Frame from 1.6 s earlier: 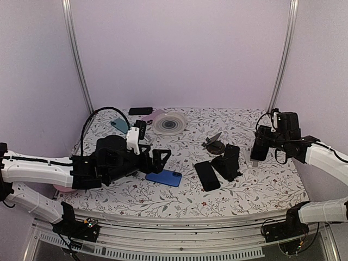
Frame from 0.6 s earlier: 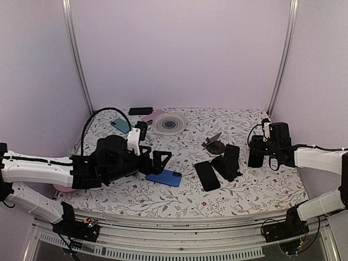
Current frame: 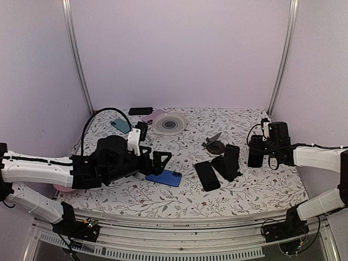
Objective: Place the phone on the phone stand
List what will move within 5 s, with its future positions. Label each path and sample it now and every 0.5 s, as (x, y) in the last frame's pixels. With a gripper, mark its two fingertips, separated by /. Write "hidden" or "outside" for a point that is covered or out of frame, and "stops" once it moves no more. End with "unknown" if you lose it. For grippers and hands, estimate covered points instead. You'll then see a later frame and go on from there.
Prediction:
robot's left gripper: (151, 149)/(171, 155) (151, 150)/(171, 155) (151, 150)/(171, 155) (151, 150)/(171, 155) (151, 150)/(171, 155) (151, 150)/(171, 154) (152, 149)/(171, 154) (151, 149)/(171, 154) (149, 151)/(168, 154) (146, 152)/(165, 155) (143, 153)/(162, 154)
robot's right gripper: (251, 143)/(264, 143) (249, 144)/(267, 145) (250, 140)/(269, 141) (252, 138)/(271, 139) (253, 136)/(272, 138) (255, 132)/(274, 134) (256, 129)/(275, 131) (248, 125)/(268, 127) (226, 132)/(247, 130) (213, 145)/(234, 141) (213, 147)/(234, 143)

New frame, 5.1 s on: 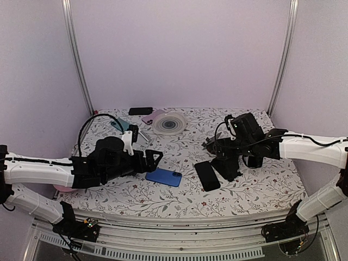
black phone: (207, 176) (207, 176) (207, 176) (207, 176) (207, 176) (206, 176) (206, 176) (205, 176) (188, 180) stops
black folding phone stand: (226, 168) (226, 168) (226, 168) (226, 168) (226, 168) (223, 169) (221, 170) (220, 170) (205, 172) (206, 171) (209, 170)
robot's right gripper: (213, 148)/(234, 144) (216, 153)/(237, 149) (220, 160)/(240, 155) (220, 163)/(238, 156) (218, 166)/(236, 159) (209, 168)/(227, 162) (213, 170)/(231, 165) (212, 170)/(227, 166) (197, 172)/(212, 168) (201, 168)/(217, 165) (198, 163)/(220, 159)

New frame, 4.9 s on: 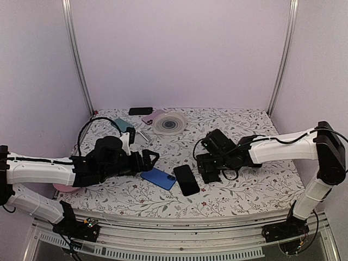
grey phone stand with round base: hidden hidden (214, 144) (214, 144) (215, 144) (215, 144) (212, 142) (203, 140) (191, 136) (185, 134) (183, 135)
robot's left gripper: (141, 157)/(158, 155) (141, 157)/(158, 156) (141, 157)/(158, 155) (139, 155)/(156, 153) (138, 155)/(155, 154) (139, 156)/(156, 154) (139, 156)/(156, 155) (141, 155)/(158, 155) (148, 143)/(165, 147) (156, 134)/(173, 147) (162, 136)/(178, 153)
robot's right gripper: (198, 164)/(220, 160) (209, 145)/(229, 144) (217, 136)/(228, 137) (214, 133)/(221, 134) (214, 132)/(220, 133) (217, 136)/(223, 138) (214, 137)/(216, 138) (201, 135)/(202, 135) (190, 134)/(190, 134) (187, 129)/(188, 129) (185, 132)/(185, 132)

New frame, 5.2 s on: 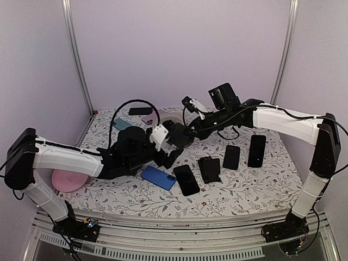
grey phone stand with round base: (181, 136) (179, 139) (179, 139) (179, 139) (177, 141) (175, 144) (169, 145) (166, 146) stops
robot's left gripper: (166, 134)/(182, 150) (169, 130)/(186, 145) (173, 132)/(186, 142) (173, 132)/(186, 143) (172, 133)/(185, 144) (169, 137)/(182, 146) (162, 140)/(176, 145) (158, 144)/(171, 147) (158, 144)/(171, 146) (154, 145)/(173, 147) (153, 138)/(172, 139)
robot's right gripper: (183, 134)/(184, 133) (180, 137)/(181, 136) (180, 136)/(180, 136) (180, 136)/(180, 136) (178, 134)/(183, 132) (187, 119)/(203, 114) (202, 113)/(221, 110) (204, 122)/(223, 120) (209, 137)/(228, 135) (215, 140)/(235, 139) (216, 142)/(236, 143)

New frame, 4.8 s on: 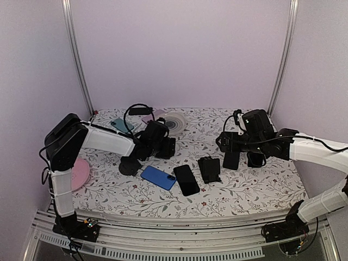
robot's left gripper: (154, 141)/(173, 143) (151, 136)/(171, 137) (146, 133)/(167, 133) (144, 133)/(164, 133) (143, 134)/(163, 134) (143, 135)/(163, 135) (143, 135)/(163, 136) (142, 137)/(162, 136) (144, 137)/(164, 136) (146, 136)/(165, 136) (149, 137)/(168, 136)
robot's right gripper: (217, 141)/(237, 141) (216, 145)/(236, 147) (218, 145)/(238, 149) (223, 145)/(239, 150) (224, 148)/(239, 153) (226, 150)/(241, 155) (225, 148)/(238, 152) (224, 148)/(237, 151) (224, 148)/(238, 150) stops

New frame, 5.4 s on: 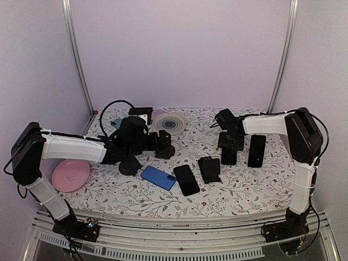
small black phone: (229, 152) (229, 148) (224, 136) (217, 126) (210, 124) (205, 124) (201, 125) (199, 126) stops
robot's left gripper: (151, 137)/(170, 136) (156, 140)/(174, 139) (169, 139)/(185, 139) (176, 137)/(191, 137) (177, 136)/(192, 137) (178, 136)/(192, 137) (182, 137)/(195, 137) (192, 134)/(201, 134) (197, 135)/(198, 135) stops
robot's right gripper: (223, 144)/(237, 146) (224, 141)/(238, 143) (217, 127)/(232, 129) (209, 117)/(224, 119) (201, 114)/(217, 117) (196, 114)/(212, 117) (193, 115)/(209, 117) (189, 117)/(205, 119) stops

